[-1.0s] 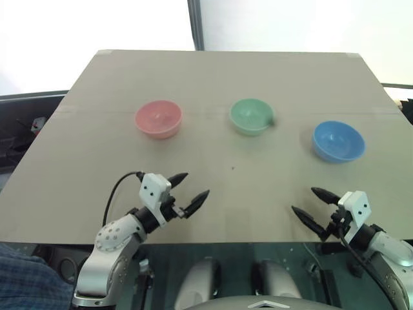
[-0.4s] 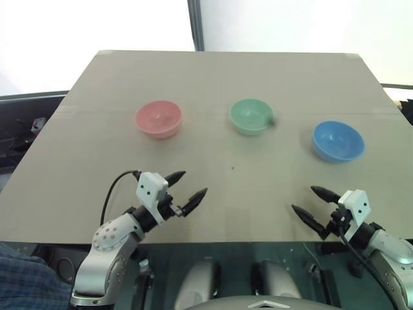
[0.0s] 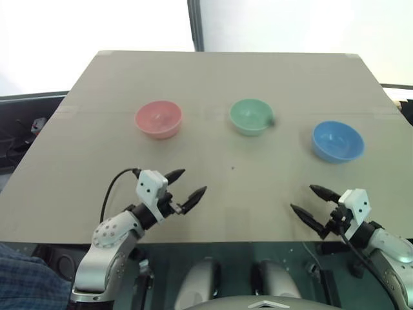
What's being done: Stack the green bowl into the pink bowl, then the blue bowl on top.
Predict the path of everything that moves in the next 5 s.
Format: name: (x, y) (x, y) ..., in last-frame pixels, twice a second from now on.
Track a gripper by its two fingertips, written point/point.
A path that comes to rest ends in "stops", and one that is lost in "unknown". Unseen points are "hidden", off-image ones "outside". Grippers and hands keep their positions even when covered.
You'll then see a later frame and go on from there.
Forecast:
pink bowl: (159, 119) (159, 119) (159, 119) (161, 117) (181, 121) (233, 151) (229, 162) stops
green bowl: (251, 117) (251, 117) (251, 117) (251, 117) (251, 117) (251, 117) (251, 117) (251, 117) (251, 117) (248, 116) (254, 107)
left gripper: (185, 169)/(207, 186) (177, 141)/(200, 159) (155, 121)/(176, 136) (167, 123)/(185, 139) (190, 132)/(196, 140) (238, 168)/(239, 178) (236, 163)/(234, 186) (197, 139)/(211, 163) (169, 147)/(188, 167) (173, 145)/(192, 168) (175, 143)/(194, 167)
right gripper: (309, 185)/(290, 204) (300, 150)/(280, 174) (296, 144)/(276, 170) (296, 142)/(275, 167) (298, 145)/(276, 170) (299, 145)/(278, 171) (300, 146)/(279, 171) (302, 148)/(281, 172) (281, 127)/(265, 150) (253, 120)/(245, 134) (251, 118)/(246, 127)

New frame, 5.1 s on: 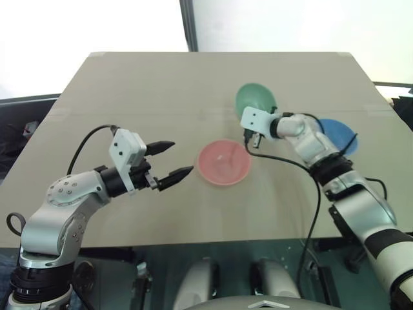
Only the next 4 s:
green bowl: (256, 105) (231, 133) (222, 159) (228, 161) stops
blue bowl: (338, 141) (338, 141) (338, 141) (340, 140) (350, 134) (349, 136) (313, 130) (277, 124) (250, 129)
left gripper: (176, 143)/(194, 167) (180, 143)/(197, 169) (189, 139)/(204, 167) (200, 131)/(213, 161) (209, 124)/(221, 155) stops
right gripper: (251, 118)/(246, 125) (229, 145)/(228, 162) (252, 143)/(249, 168) (304, 124)/(295, 148) (329, 143)/(316, 159) (334, 143)/(327, 151) (303, 143)/(295, 151) (271, 142)/(264, 152) (247, 150)/(243, 160)

